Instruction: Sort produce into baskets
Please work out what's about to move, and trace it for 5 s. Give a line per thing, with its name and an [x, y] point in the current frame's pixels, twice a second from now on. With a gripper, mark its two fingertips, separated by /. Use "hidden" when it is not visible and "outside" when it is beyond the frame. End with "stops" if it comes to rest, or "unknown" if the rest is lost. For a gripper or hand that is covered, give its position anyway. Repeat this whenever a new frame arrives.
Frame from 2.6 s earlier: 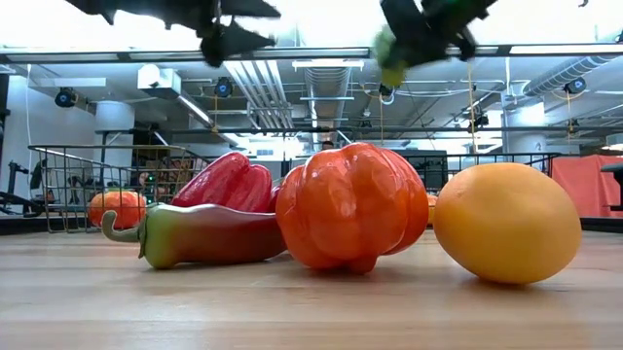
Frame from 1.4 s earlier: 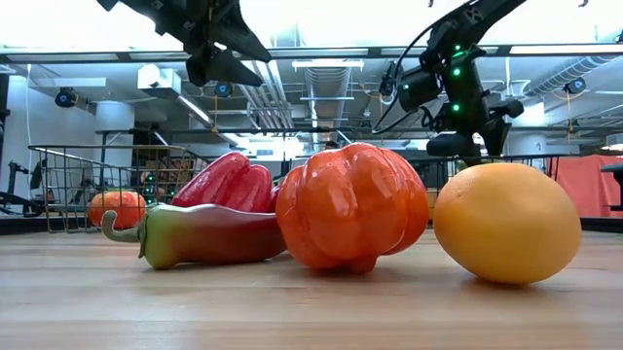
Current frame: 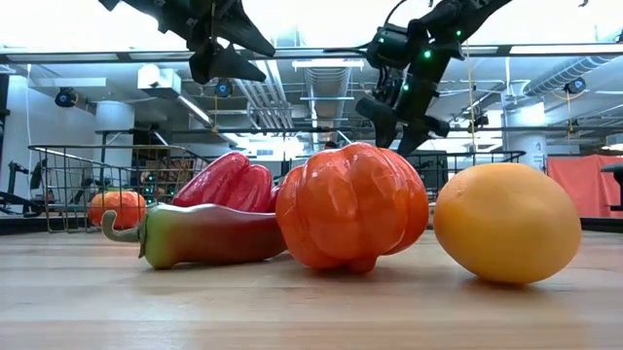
robot's left gripper: [265, 78]/[273, 56] [281, 48]/[288, 24] [292, 79]/[304, 61] [310, 94]/[316, 87] [317, 93]/[319, 91] [316, 94]/[318, 93] [291, 123]/[292, 121] [238, 115]/[237, 113] [170, 80]/[166, 75] [180, 90]/[164, 66] [212, 114]/[200, 95]
robot's right gripper: [380, 158]/[397, 160] [339, 123]/[349, 127] [355, 136]/[356, 137] [471, 135]/[471, 135] [515, 158]/[515, 158] [521, 162]/[521, 162] [495, 145]/[495, 145] [426, 116]/[426, 116] [415, 108]/[415, 108] [424, 97]/[424, 97] [422, 99]/[422, 99]

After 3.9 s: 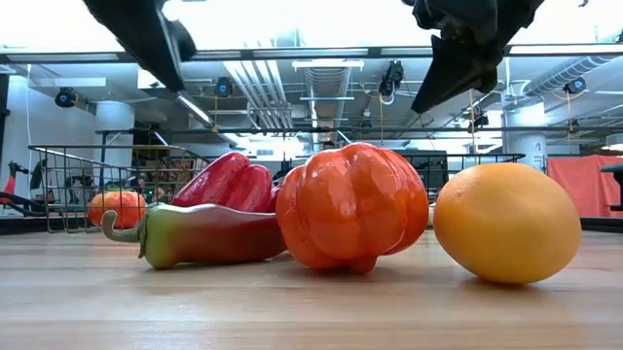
red bell pepper: [223, 196] [223, 196] [223, 196] [223, 196] [225, 196] [227, 194] [231, 192] [268, 17] [290, 6] [304, 7] [318, 7]
robot's left gripper: [178, 89]/[175, 85] [174, 86]/[161, 67] [203, 114]/[190, 96] [227, 153]/[222, 144] [235, 178]/[233, 175] [235, 182]/[234, 178] [238, 173]/[237, 170] [264, 5]/outside outside [302, 1]/outside outside
robot's right gripper: [416, 110]/[416, 110] [424, 100]/[424, 100] [422, 98]/[422, 98] [419, 100]/[419, 100] [420, 102]/[420, 102] [417, 101]/[417, 101] [417, 100]/[417, 100] [370, 54]/[370, 54] [356, 8]/[357, 19] outside/[349, 24] outside/[346, 31]

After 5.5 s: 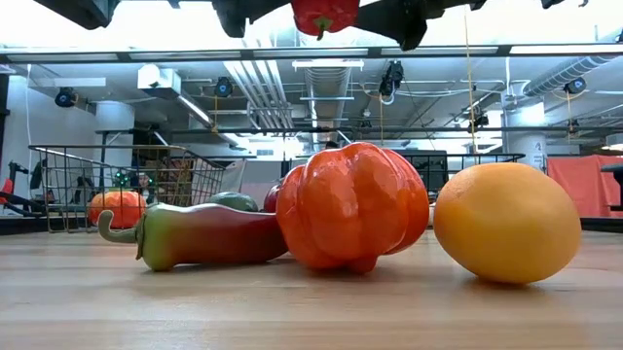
red bell pepper: [325, 4] [324, 8] [333, 21] [388, 94] [410, 135] [401, 169] hidden hidden hidden hidden hidden
robot's left gripper: outside outside [301, 19]/outside [259, 66]/[275, 51] [259, 67]/[275, 51] [259, 69]/[276, 54] [259, 69]/[276, 54] [259, 69]/[276, 54] [259, 70]/[276, 54] [260, 78]/[273, 61] [260, 87]/[259, 70]
robot's right gripper: outside/[341, 22] outside/[340, 18] [346, 13]/[349, 36] [393, 89]/[407, 92] [407, 125]/[425, 129] [392, 155]/[409, 160] [378, 165]/[397, 169] [377, 168]/[398, 172] [374, 164]/[399, 170] [379, 118]/[400, 128] [385, 71]/[401, 90]

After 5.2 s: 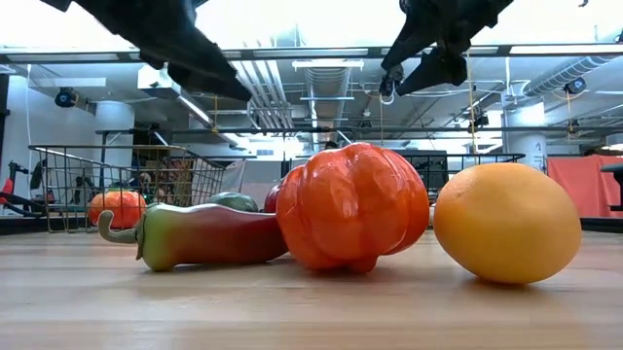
green avocado: [230, 215] [230, 215] [230, 215] [226, 197] [219, 167] [195, 152] [166, 141] [167, 175] [169, 192] [170, 209] [169, 213]
robot's left gripper: [249, 96]/[235, 77] [215, 153]/[181, 153] [232, 193]/[203, 209] [230, 226]/[209, 242] [219, 194]/[203, 203] [197, 117]/[198, 117] [156, 146]/[164, 148] [151, 178]/[157, 181] [148, 183]/[155, 190] [149, 178]/[157, 184] [176, 143]/[183, 140]
robot's right gripper: [385, 69]/[399, 92] [384, 67]/[398, 92] [385, 68]/[399, 94] [386, 72]/[400, 97] [386, 72]/[400, 97] [384, 84]/[399, 106] [377, 104]/[393, 123] [376, 104]/[392, 123] [377, 104]/[393, 123] [377, 104]/[393, 123] [373, 78]/[388, 105]

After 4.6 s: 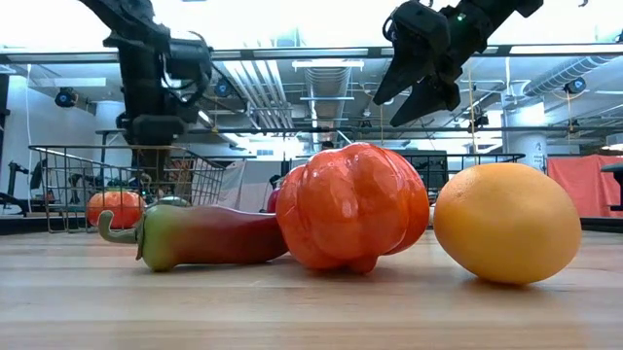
dark red round fruit: [296, 212] [296, 212] [296, 212] [296, 212] [296, 212] [296, 212] [296, 212] [296, 212] [296, 114] [296, 33] [291, 17]
robot's left gripper: [149, 173]/[157, 179] [188, 133]/[193, 126] [224, 111]/[214, 98] [248, 153]/[240, 153] [254, 177]/[246, 182] [233, 156]/[224, 157] [214, 52]/[208, 42] [209, 49]/[202, 40] [222, 46]/[214, 37] [234, 16]/outside [253, 10]/outside
robot's right gripper: [378, 103]/[393, 124] [374, 70]/[387, 99] [394, 82]/[388, 109] [373, 128]/[366, 135] [334, 147]/[332, 147] [312, 167]/[318, 165] [303, 200]/[312, 192] [297, 206]/[308, 198] [295, 177]/[304, 176] outside/[297, 23] outside

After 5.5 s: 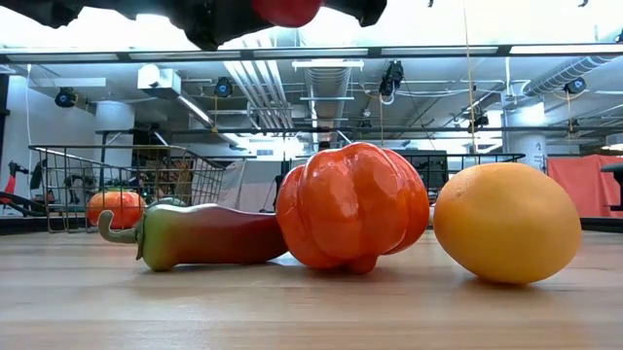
dark red round fruit: [286, 2] [284, 1] [251, 31] [208, 82] [184, 137] [176, 168] [181, 183] [189, 209] stops
robot's left gripper: [289, 14]/outside [284, 3]/outside [255, 35]/[261, 21] [181, 90]/[194, 92] [174, 137]/[185, 140] [166, 166]/[176, 172] [171, 180]/[180, 187] [174, 179]/[184, 187] [174, 163]/[186, 170] [201, 102]/[211, 96] [219, 68]/[223, 58]
robot's right gripper: outside outside/[292, 14] [324, 3]/[337, 28] [328, 3]/[341, 29] [329, 12]/[342, 35] [329, 12]/[342, 36] [331, 17]/[344, 39] [331, 17]/[344, 40] [334, 22]/[346, 45] [336, 27]/[348, 48] [345, 52]/[357, 66]

